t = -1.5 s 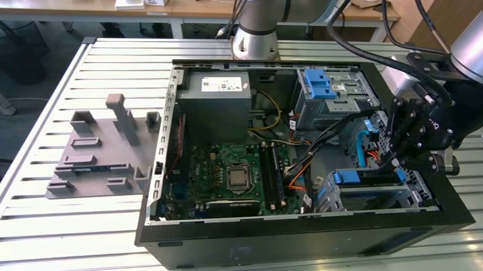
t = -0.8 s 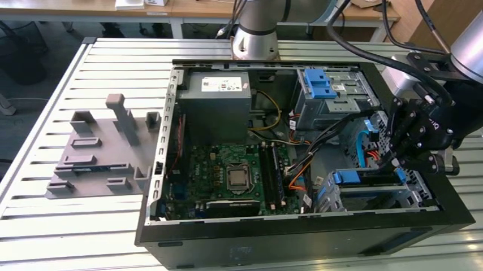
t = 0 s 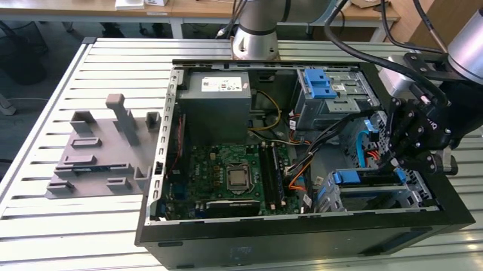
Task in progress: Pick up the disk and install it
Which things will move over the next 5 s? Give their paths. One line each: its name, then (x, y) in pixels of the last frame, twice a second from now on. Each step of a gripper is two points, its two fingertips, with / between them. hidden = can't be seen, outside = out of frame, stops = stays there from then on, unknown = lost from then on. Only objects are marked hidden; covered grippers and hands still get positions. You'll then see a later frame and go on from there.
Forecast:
gripper: (386, 167)/(386, 167) (387, 165)/(387, 166) (388, 164)/(388, 164) (388, 164)/(388, 164) (386, 164)/(387, 165) (388, 163)/(388, 163) (389, 161)/(389, 161) (382, 161)/(382, 161) (380, 160)/(380, 161) (381, 157)/(381, 158) (376, 158)/(377, 158)

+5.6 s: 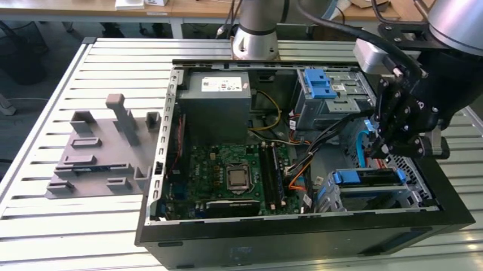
gripper: (377, 155)/(377, 155) (378, 151)/(378, 152) (376, 147)/(376, 147) (375, 143)/(375, 143) (375, 138)/(375, 138) (374, 132)/(374, 133) (373, 129)/(373, 129) (373, 129)/(373, 129) (372, 129)/(373, 129) (370, 126)/(373, 133) (369, 126)/(373, 134)

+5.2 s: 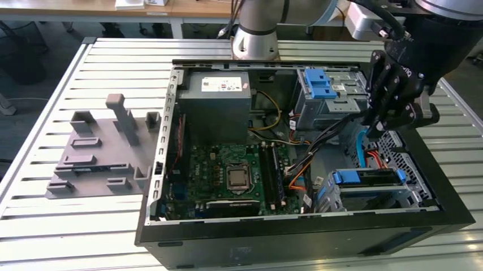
gripper: (368, 124)/(373, 135) (367, 126)/(372, 137) (366, 128)/(370, 139) (366, 131)/(369, 138) (366, 134)/(368, 137) (367, 135)/(368, 138) (367, 137)/(370, 143) (368, 140)/(371, 147) (368, 143)/(370, 146) (366, 140)/(367, 143) (365, 141)/(366, 144)

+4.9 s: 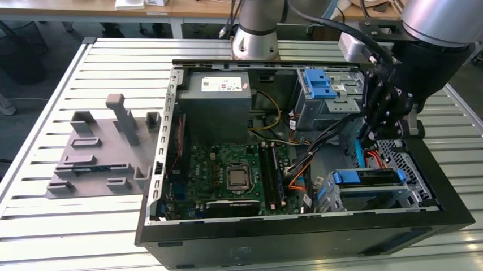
gripper: (364, 140)/(366, 143) (365, 148)/(366, 152) (366, 156)/(367, 159) (366, 156)/(367, 159) (367, 161)/(368, 165) (370, 163)/(371, 166) (370, 164)/(371, 167) stops

